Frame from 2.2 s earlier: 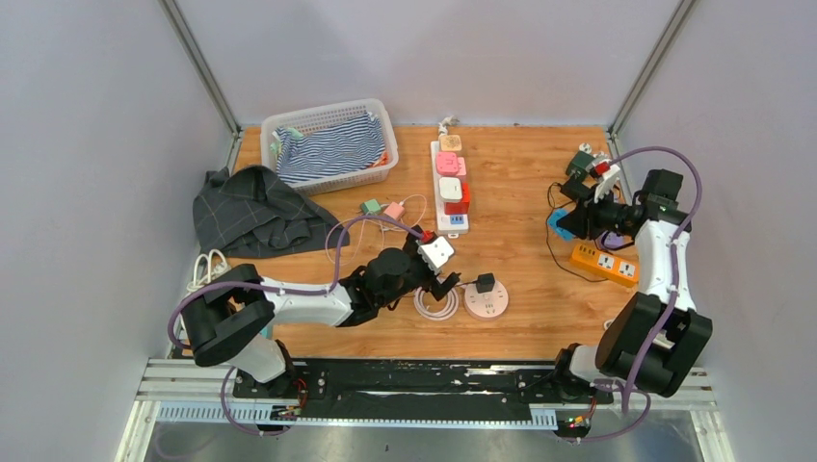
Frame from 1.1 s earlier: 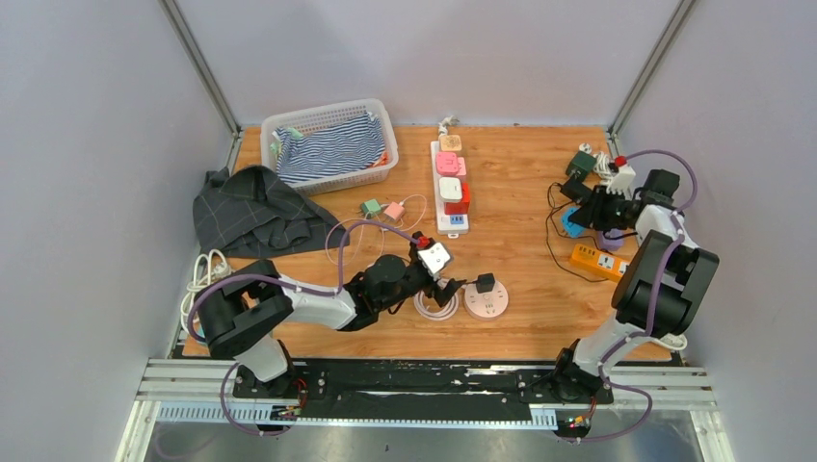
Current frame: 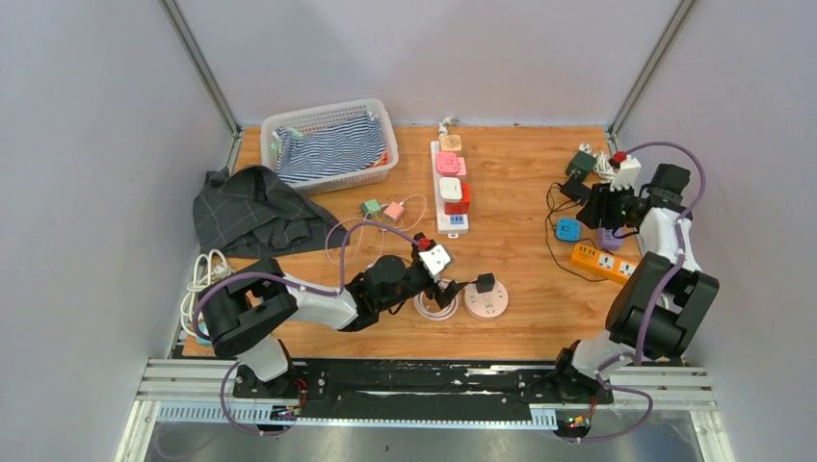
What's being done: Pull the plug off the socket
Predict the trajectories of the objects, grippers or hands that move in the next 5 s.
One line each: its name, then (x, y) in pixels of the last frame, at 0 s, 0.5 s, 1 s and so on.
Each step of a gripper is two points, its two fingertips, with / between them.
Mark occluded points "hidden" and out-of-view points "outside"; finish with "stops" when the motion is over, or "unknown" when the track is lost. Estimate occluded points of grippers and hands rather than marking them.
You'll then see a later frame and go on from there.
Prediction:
black plug adapter: (485, 282) (485, 282) (485, 282) (485, 282) (485, 282) (485, 282) (487, 280) (492, 274) (498, 263) stops
round pink socket: (486, 299) (486, 299) (486, 299) (486, 299) (486, 300) (486, 301) (488, 298) (491, 291) (495, 281) stops
robot's left gripper: (446, 249)/(468, 281) (449, 253)/(469, 286) (454, 258)/(472, 291) (453, 258)/(472, 289) (452, 257)/(471, 289) (452, 256)/(471, 287) (451, 254)/(470, 285) (453, 254)/(472, 283) (471, 260)/(486, 281) (488, 272)/(492, 276) (492, 280)/(493, 281)
robot's right gripper: (577, 216)/(592, 214) (542, 245)/(555, 220) (511, 277)/(512, 245) (500, 289)/(494, 264) (489, 298)/(481, 278) (485, 293)/(480, 283) (485, 291)/(482, 282) (491, 278)/(490, 269) (496, 268)/(496, 260) stops

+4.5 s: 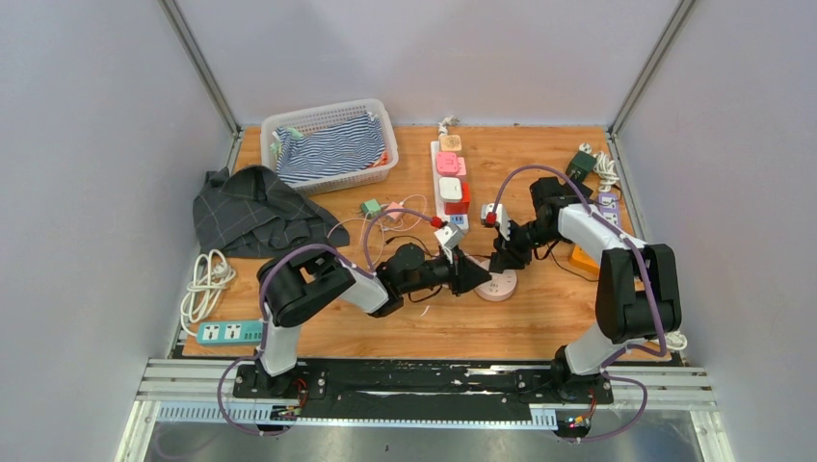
robot's left gripper: (490, 273)/(492, 276) (491, 281)/(492, 282) (492, 283)/(493, 285) (495, 288)/(496, 289) stops

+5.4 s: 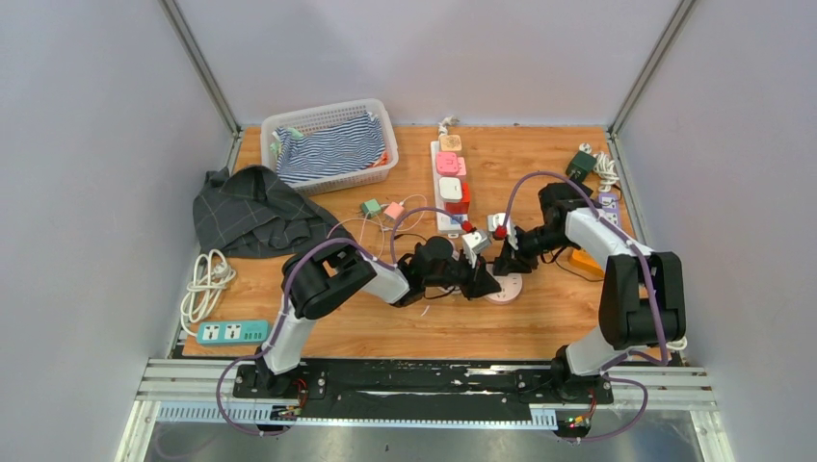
black plug adapter: (503, 267) (502, 269) (501, 268) (497, 270) (492, 272) (487, 274) (480, 277) stops
round pink socket: (502, 285) (501, 286) (499, 286) (495, 288) (490, 290) (485, 292) (479, 296) stops
robot's left gripper: (499, 286)/(500, 288) (501, 287)/(502, 289) (500, 286)/(501, 287) (495, 286)/(501, 293) (457, 283)/(469, 298) (440, 296)/(456, 303) (440, 300)/(456, 302) (451, 300)/(464, 297) (463, 304)/(474, 296) stops
robot's right gripper: (498, 272)/(497, 263) (497, 276)/(495, 267) (495, 273)/(494, 264) (494, 271)/(494, 262) (494, 273)/(494, 264) (484, 280)/(482, 271) (477, 282)/(475, 273) (475, 282)/(474, 273) stops

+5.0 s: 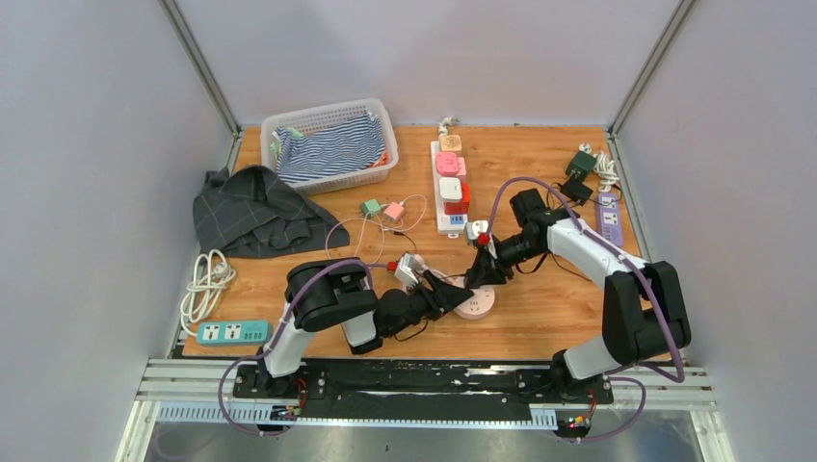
robot's left gripper: (464, 297)/(472, 290) (466, 298)/(473, 294) (472, 296)/(479, 295) (473, 296)/(480, 295) (476, 295)/(482, 294) (479, 295)/(485, 294) stops
robot's right gripper: (471, 284)/(469, 275) (471, 286)/(469, 277) (478, 285)/(477, 276) (480, 285)/(478, 276) stops

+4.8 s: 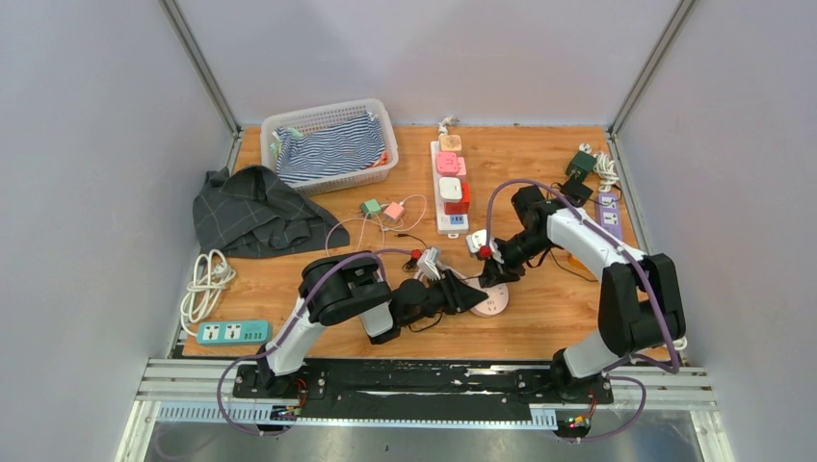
black plug adapter: (488, 278) (489, 281) (490, 281) (490, 281) (491, 281) (493, 279) (489, 280) (481, 278) (473, 280) (468, 280) (465, 277)
round pink socket: (486, 296) (489, 297) (490, 298) (490, 299) (491, 299) (494, 297) (489, 298) (480, 296) (474, 299) (468, 298) (464, 296)
robot's left gripper: (482, 296)/(489, 295) (484, 297)/(490, 297) (485, 297)/(491, 296) (486, 299)/(491, 299) (487, 297)/(492, 297) (487, 298)/(493, 298) (488, 296)/(494, 296) (474, 294)/(480, 293) (469, 298)/(473, 296) (464, 297)/(468, 295) (462, 297)/(465, 294)
robot's right gripper: (486, 285)/(482, 276) (486, 288)/(483, 279) (487, 285)/(484, 276) (486, 289)/(482, 280) (487, 287)/(484, 278) (486, 288)/(482, 279) (488, 286)/(485, 277) (475, 282)/(473, 273) (468, 286)/(466, 277) (463, 289)/(459, 279) (461, 290)/(457, 281)

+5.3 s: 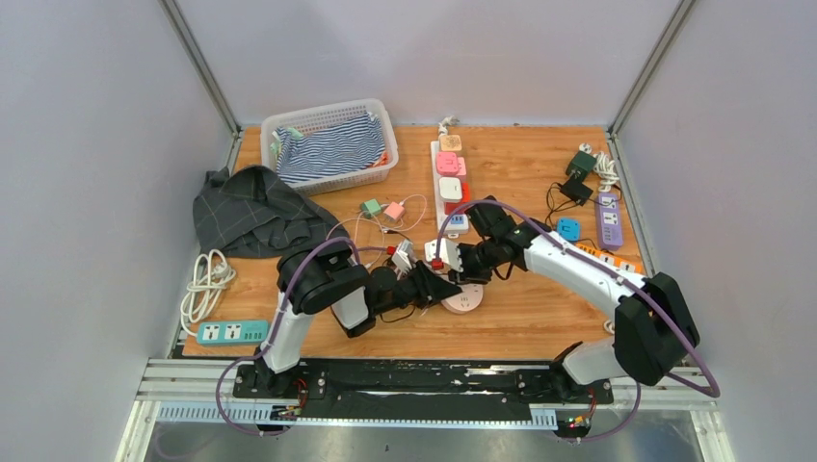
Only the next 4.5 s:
black plug adapter: (463, 276) (464, 272) (465, 271) (467, 272) (478, 257) (499, 236) (524, 219) (550, 199) (570, 190) (571, 199)
round pink socket: (462, 295) (462, 291) (461, 291) (458, 292) (469, 295) (476, 299) (490, 309) stops
robot's left gripper: (458, 291)/(461, 288) (458, 291)/(461, 288) (455, 290)/(459, 287) (453, 290)/(459, 288) (448, 299)/(456, 300) (430, 288)/(437, 293) (407, 274)/(419, 287) (381, 272)/(404, 285) (382, 281)/(407, 292) (390, 282)/(413, 292)
robot's right gripper: (459, 282)/(457, 273) (459, 283)/(457, 273) (456, 292)/(453, 282) (463, 279)/(461, 269) (473, 263)/(473, 254) (493, 240)/(496, 230) (517, 223)/(522, 214) (550, 190)/(559, 184) (573, 186)/(583, 183) (567, 199)/(590, 193)

